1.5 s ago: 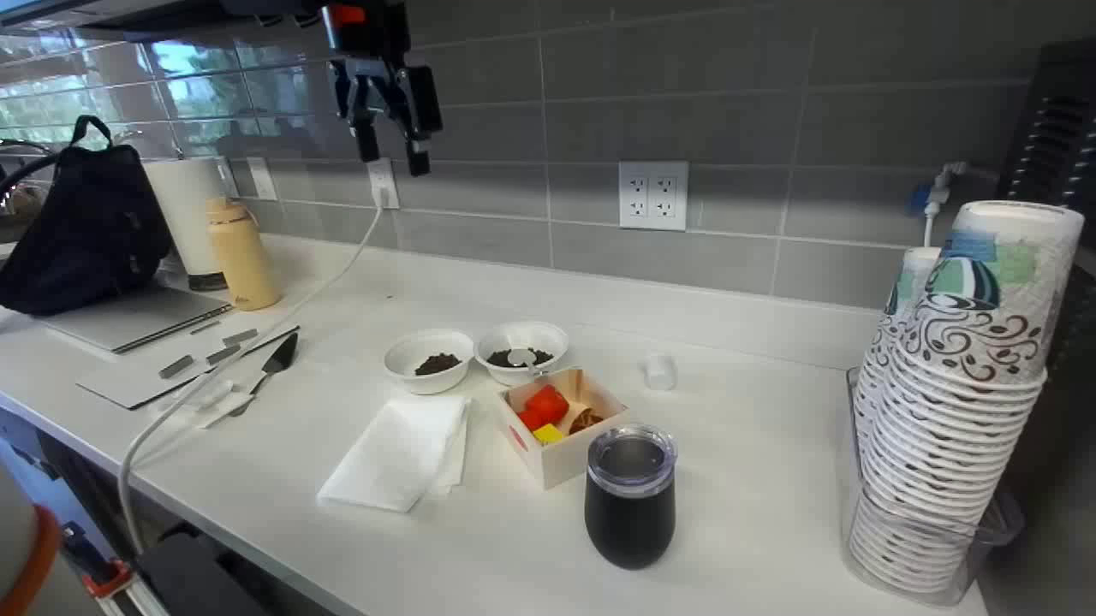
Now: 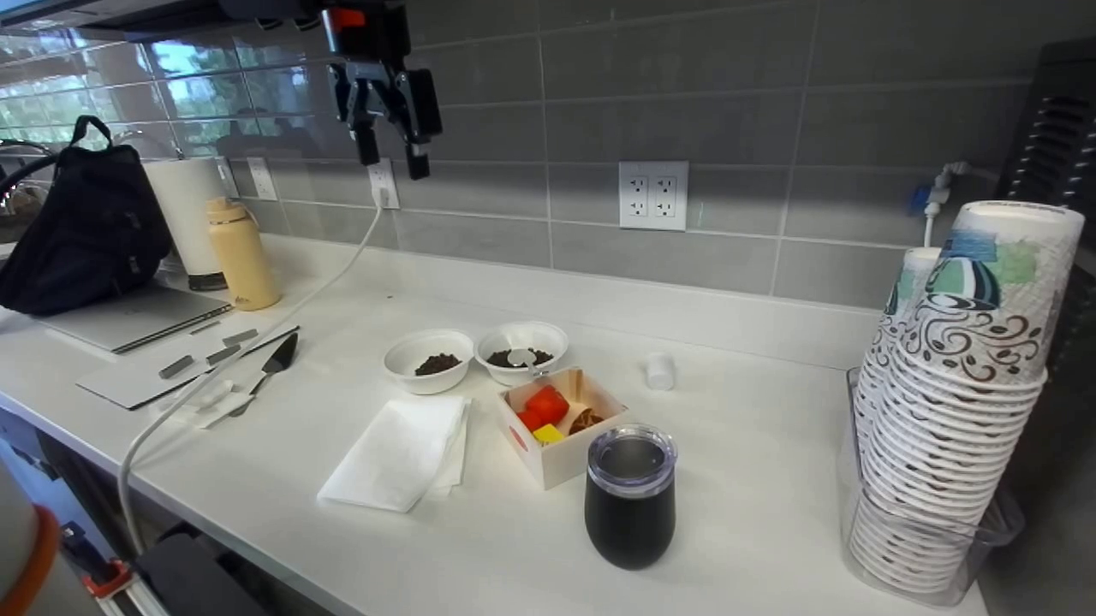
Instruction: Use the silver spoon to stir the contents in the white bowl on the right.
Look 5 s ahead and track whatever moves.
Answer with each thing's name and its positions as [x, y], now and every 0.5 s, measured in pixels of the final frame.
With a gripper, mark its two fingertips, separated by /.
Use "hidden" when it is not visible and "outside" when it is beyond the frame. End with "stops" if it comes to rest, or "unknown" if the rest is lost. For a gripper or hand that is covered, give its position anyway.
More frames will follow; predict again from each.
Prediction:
gripper: [423, 177]/[376, 165] [427, 215]/[378, 199] [455, 267]/[397, 239] [506, 306]/[448, 274] [535, 328]/[478, 301] [545, 342]/[486, 319] [547, 366]/[487, 344] [553, 376]/[494, 356] [570, 358]/[512, 341] [562, 377]/[505, 357] [542, 380]/[486, 352]

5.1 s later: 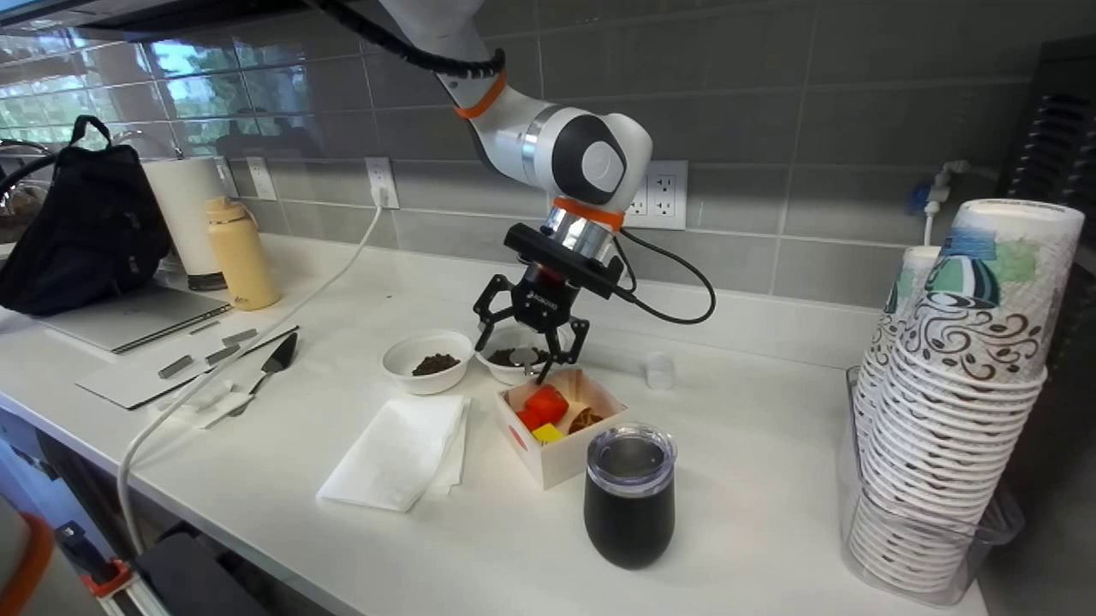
silver spoon: [528, 364] [528, 364] [528, 364] [528, 365] [534, 365] [546, 358] [547, 346] [544, 342] [540, 340] [531, 345] [522, 351]
gripper: [538, 384]/[482, 354] [543, 399]/[488, 365] [544, 403]/[490, 370] [551, 401]/[500, 370] [536, 398]/[515, 385] [538, 378]/[535, 377] [533, 366]/[531, 364] [529, 348]/[526, 347] [531, 350]/[529, 350] [527, 368]/[524, 368] [511, 370]/[508, 369]

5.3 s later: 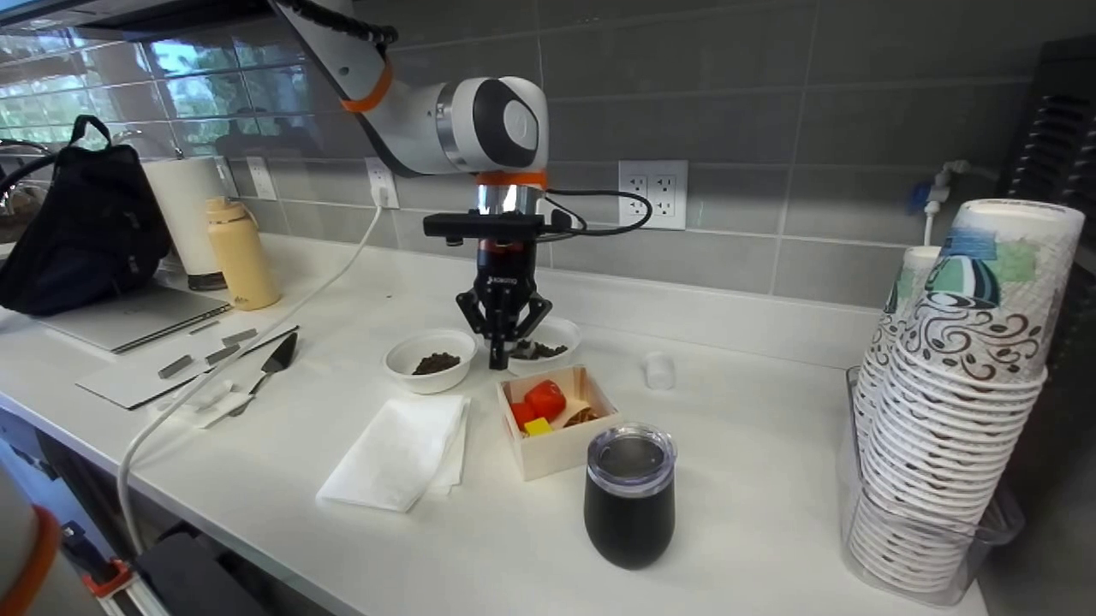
silver spoon: [515, 354] [507, 352] [513, 349] [504, 351] [496, 353] [498, 352] [511, 346] [516, 344] [504, 349] [491, 354] [475, 350]
white bowl with dark contents: [536, 347] [531, 347] [531, 348] [520, 350] [509, 351] [505, 352] [507, 351] [507, 351] [500, 352] stops
white bowl with brown contents: [430, 361] [430, 361] [429, 361] [420, 362] [411, 362] [406, 363] [406, 363] [405, 363] [401, 363] stops
gripper: [503, 370]/[500, 369] [492, 368]/[489, 368] [508, 363]/[506, 363] [525, 367]/[523, 367] [499, 371]/[496, 371] [472, 367]/[469, 366] [486, 362]/[484, 361] [515, 357]/[512, 357] [506, 364]/[504, 365] [483, 368]/[480, 368] [462, 364]/[460, 364]

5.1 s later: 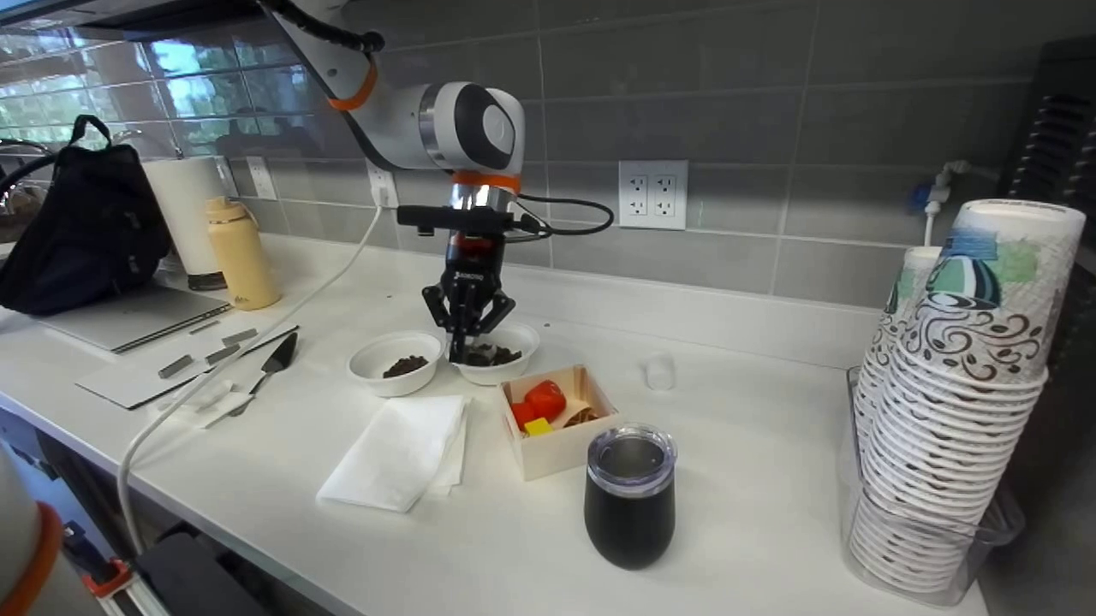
silver spoon: [473, 349] [487, 344] [500, 346] [510, 347] [475, 345] [453, 342] [460, 344] [467, 345] [456, 341] [453, 335] [474, 334]
white bowl with dark contents: [493, 352] [498, 349] [504, 348] [508, 347] [472, 349] stops
white bowl with brown contents: [396, 363] [396, 363] [396, 363] [394, 363] [376, 366] stops
gripper: [462, 364]/[459, 363] [478, 359]/[475, 359] [509, 358]/[506, 358] [504, 360]/[501, 360] [463, 361]/[460, 360] [440, 357]/[437, 356] [471, 353]/[468, 353] [470, 357]/[467, 357] [443, 353]/[440, 352] [440, 348]/[437, 347] [469, 345]/[466, 345]

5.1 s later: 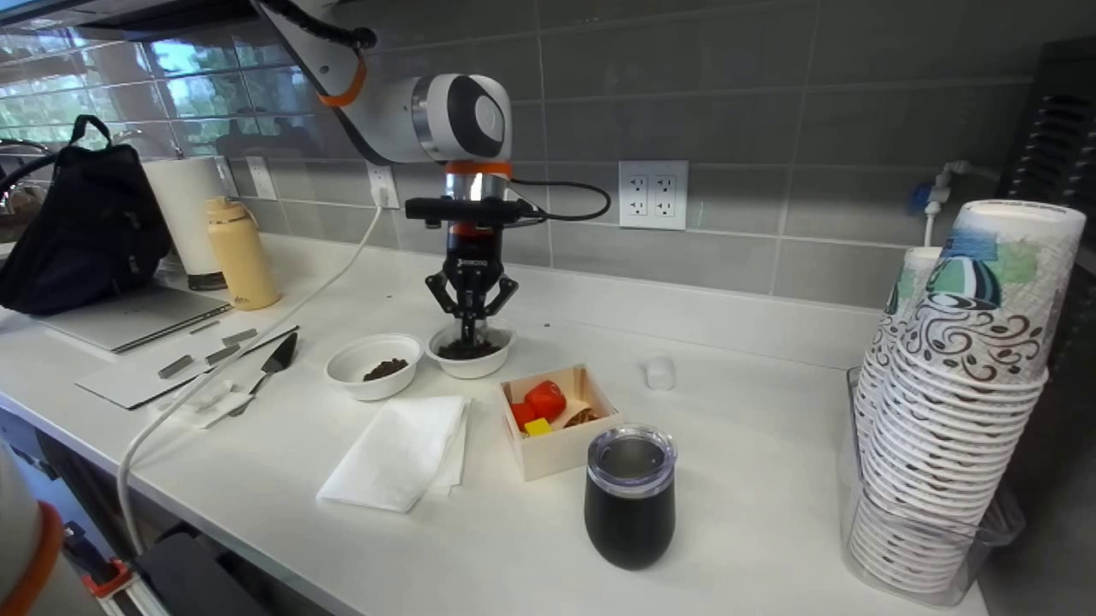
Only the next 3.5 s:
silver spoon: [478, 334] [478, 337] [476, 345] [475, 354] stops
gripper: [473, 345]/[470, 345] [474, 351]/[471, 351] [469, 365]/[466, 365] [487, 377]/[452, 369] [502, 365]/[444, 354] [491, 346]/[432, 332] [468, 340]/[403, 324] [439, 330]/[369, 313]

